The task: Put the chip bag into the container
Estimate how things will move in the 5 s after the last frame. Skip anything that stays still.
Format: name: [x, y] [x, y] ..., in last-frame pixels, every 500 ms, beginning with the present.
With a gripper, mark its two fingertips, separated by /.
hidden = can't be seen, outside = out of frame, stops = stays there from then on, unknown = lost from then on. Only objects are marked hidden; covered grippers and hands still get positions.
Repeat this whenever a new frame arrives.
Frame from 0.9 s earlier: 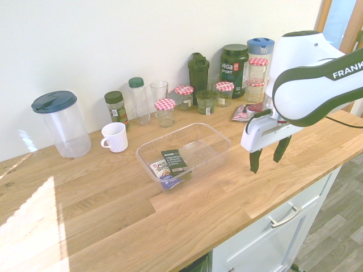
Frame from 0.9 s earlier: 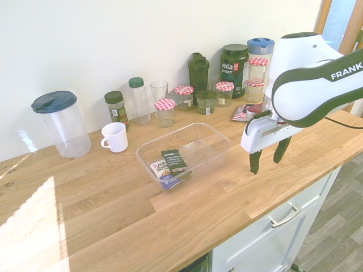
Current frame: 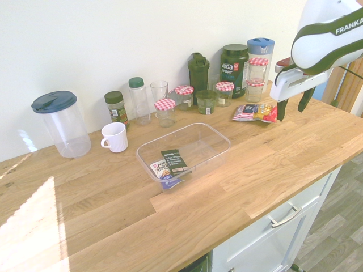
red striped chip bag: [255, 113] [255, 113] [256, 113] [256, 113] [256, 113] [256, 113] [250, 111] [244, 106] [229, 97] [201, 127] [185, 145]
Franka robot gripper: [280, 121]/[300, 112] [280, 121]/[297, 108] [270, 124]/[286, 110] [270, 123]/[283, 110] [270, 123]/[280, 112] [270, 122]/[274, 119] [266, 113]/[269, 111] [259, 99]/[263, 97] [243, 88]/[246, 85] [215, 111]/[219, 109] [199, 130]/[203, 128]

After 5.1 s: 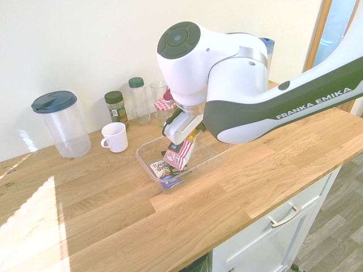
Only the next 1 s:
red striped chip bag: [184, 147] [192, 148] [193, 152]
Franka robot gripper: [197, 133]/[201, 130] [211, 137]/[215, 135] [210, 145]/[223, 134]

